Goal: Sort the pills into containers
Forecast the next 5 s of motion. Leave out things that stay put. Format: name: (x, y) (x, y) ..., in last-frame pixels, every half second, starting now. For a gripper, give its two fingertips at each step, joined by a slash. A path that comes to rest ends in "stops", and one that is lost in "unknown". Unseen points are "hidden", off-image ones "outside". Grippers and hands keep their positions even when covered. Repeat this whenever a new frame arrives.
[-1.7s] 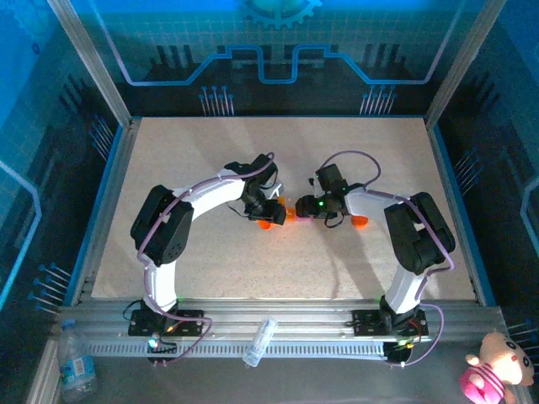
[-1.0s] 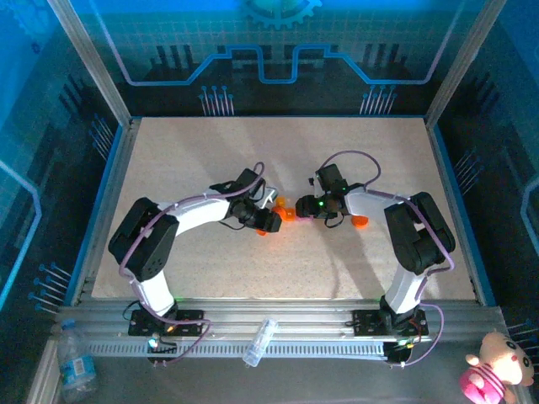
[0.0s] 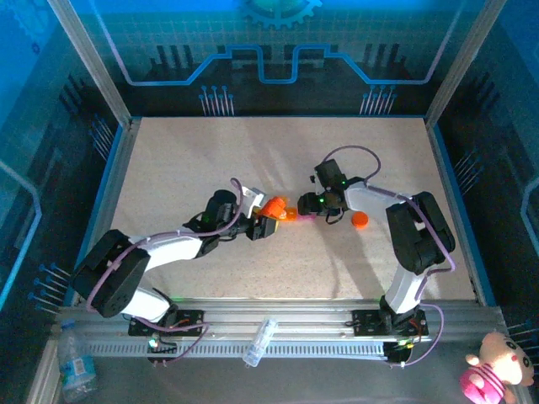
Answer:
orange pill bottle: (270, 211) (266, 200) (262, 189) (264, 192) (260, 195) stops
robot's left gripper: (267, 216)/(277, 222) (268, 195)/(277, 204) (266, 185)/(273, 198) (267, 188)/(275, 202) (263, 191)/(271, 204) stops
robot's right gripper: (302, 210)/(319, 210) (314, 190)/(334, 192) (346, 211)/(368, 216) (348, 218)/(370, 222) (327, 209)/(348, 209) (296, 202)/(314, 201) (293, 212)/(310, 213) (291, 224)/(310, 219) (291, 226)/(307, 219) stops

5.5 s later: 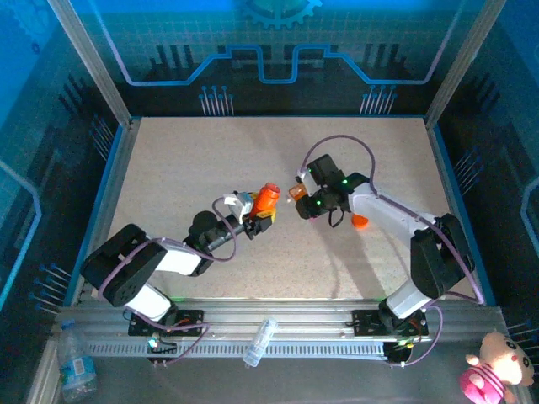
orange pill bottle: (264, 202) (274, 194) stops
orange and pink pill organizer: (306, 203) (311, 184) (307, 179) (303, 181) (299, 183) (295, 184) (291, 183) (289, 181) (287, 179) stops
robot's left gripper: (263, 198)/(273, 209) (272, 192)/(282, 202) stops
robot's right gripper: (302, 210)/(311, 205) (307, 194)/(317, 189) (305, 189)/(314, 183) (304, 192)/(313, 185) (303, 192)/(312, 183) (304, 192)/(312, 182) (305, 190)/(312, 179) (305, 187)/(312, 176) stops

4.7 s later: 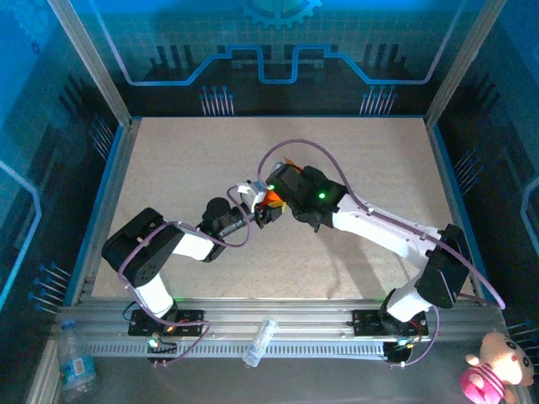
orange and pink pill organizer: (286, 176) (286, 175) (286, 175) (286, 176) (290, 177) (294, 178) (289, 176) (286, 175) (292, 177) (302, 179) (312, 182)

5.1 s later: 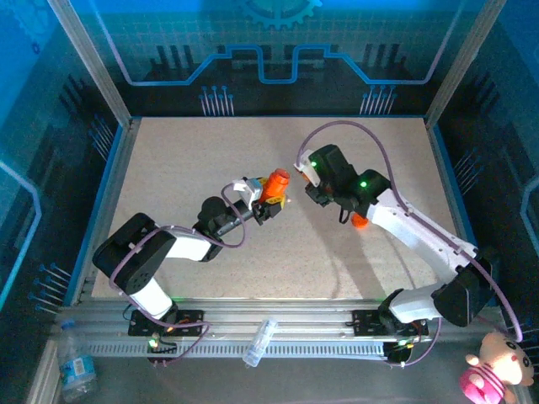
orange pill bottle: (274, 188) (265, 184) (256, 181) (250, 179) (251, 182) (257, 188) (261, 190) (262, 191) (263, 191) (268, 195) (274, 198)
orange and pink pill organizer: (314, 183) (304, 196) (294, 210) (286, 221) stops
robot's left gripper: (273, 184)/(283, 195) (264, 177)/(275, 188) (252, 174)/(265, 184) (248, 175)/(261, 185) (249, 178)/(261, 188) (258, 184)/(269, 195) (260, 186)/(272, 197) (262, 186)/(273, 198) (262, 186)/(273, 198) (268, 193)/(278, 206) (276, 196)/(284, 210)
robot's right gripper: (315, 186)/(323, 178) (308, 202)/(316, 195) (293, 227)/(301, 220) (282, 228)/(296, 216) (321, 194)/(342, 189) (347, 217)/(371, 217) (352, 222)/(369, 222) (354, 222)/(367, 222) (349, 205)/(360, 206) (308, 174)/(317, 172) (298, 189)/(305, 187)

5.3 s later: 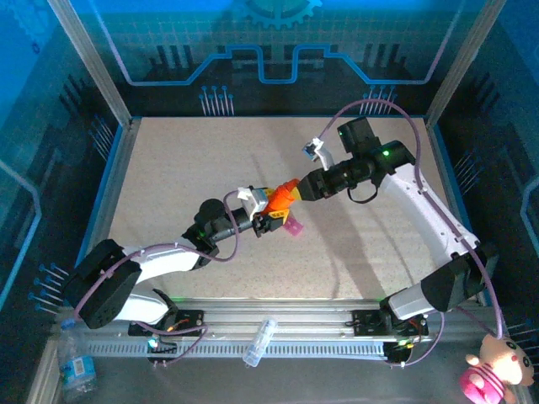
orange pill bottle: (277, 200) (278, 202) (279, 205) (280, 206) (282, 202) (283, 194) (283, 190) stops
orange bottle cap: (293, 189) (292, 192) (291, 195) (290, 197) (292, 192) (294, 182) (293, 178) (291, 179) (289, 180) stops
robot's left gripper: (279, 196)/(287, 210) (282, 200)/(289, 214) (283, 204)/(289, 219) (279, 203)/(286, 216) (283, 196)/(290, 211) (284, 189)/(292, 203) (285, 186)/(293, 199) (285, 186)/(293, 199) (284, 187)/(292, 200) (278, 194)/(287, 205) (283, 186)/(291, 199)
robot's right gripper: (295, 195)/(301, 192) (294, 198)/(300, 195) (294, 204)/(300, 201) (288, 200)/(295, 201) (282, 196)/(298, 197) (308, 177)/(323, 174) (291, 172)/(305, 167) (288, 175)/(300, 170) (287, 176)/(295, 174) (281, 179)/(291, 182) (298, 170)/(314, 172)

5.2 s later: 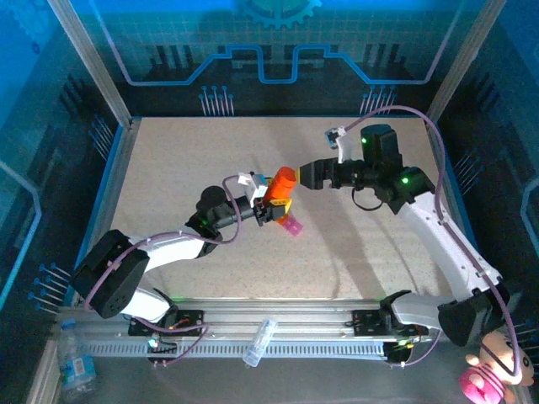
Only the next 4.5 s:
robot's right gripper: (297, 174)/(314, 170) (281, 183)/(296, 172) (283, 182)/(291, 178) (277, 180)/(291, 181) (293, 171)/(309, 163) (282, 178)/(294, 170) (284, 179)/(293, 176) (278, 174)/(291, 176) (296, 167)/(313, 160) (282, 182)/(294, 172)

